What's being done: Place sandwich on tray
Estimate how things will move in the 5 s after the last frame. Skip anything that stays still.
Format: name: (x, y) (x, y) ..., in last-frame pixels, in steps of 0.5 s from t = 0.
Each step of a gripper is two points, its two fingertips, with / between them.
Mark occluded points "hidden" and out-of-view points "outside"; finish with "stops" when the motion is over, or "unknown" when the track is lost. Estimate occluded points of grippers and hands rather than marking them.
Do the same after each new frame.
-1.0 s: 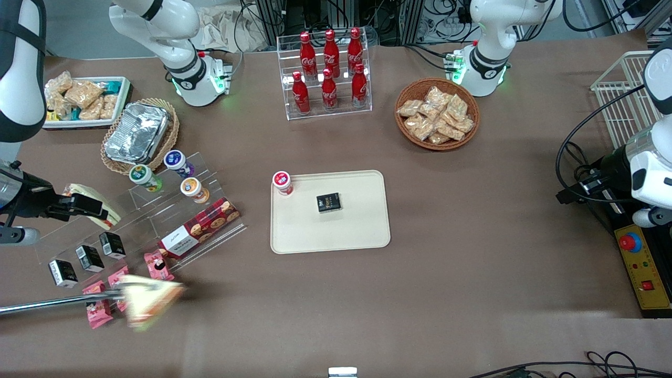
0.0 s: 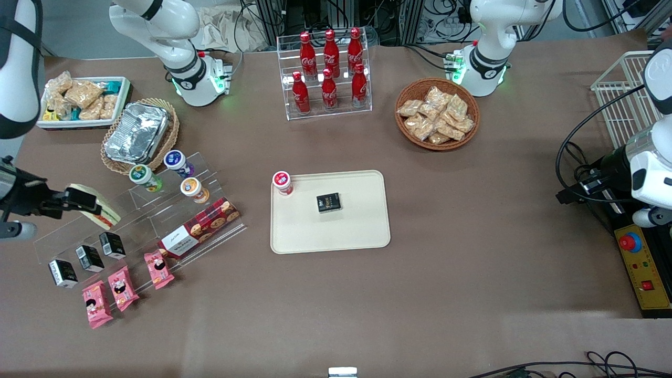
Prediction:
wrapped triangular sandwich: (92, 206) (92, 206) (92, 206) (92, 206) (92, 206) (92, 206) (85, 211) (95, 220) (187, 221) (280, 221) (320, 228)
left gripper: (99, 202)/(101, 211) (79, 179)/(82, 187) (74, 174)/(77, 183) (82, 180)/(77, 187) (87, 184)/(72, 197) (90, 189)/(70, 204) (81, 195)/(65, 206) (88, 202)/(73, 215) (181, 208)/(170, 219) (274, 213)/(268, 224) (315, 221)/(310, 231)

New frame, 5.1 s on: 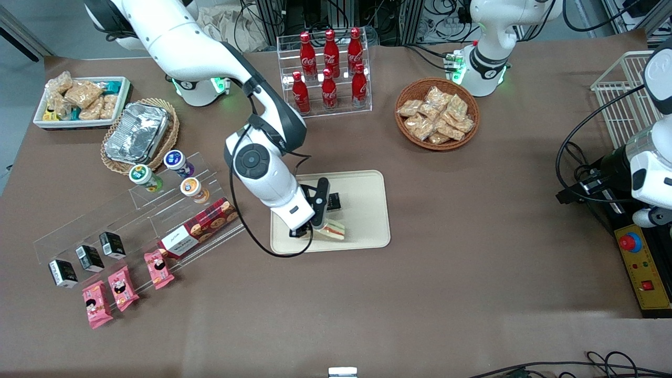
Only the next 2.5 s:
left gripper: (324, 224)/(319, 233) (330, 228)/(324, 237) (324, 227)/(314, 243) (289, 219)/(279, 234) (237, 201)/(232, 213) (200, 195)/(197, 207)

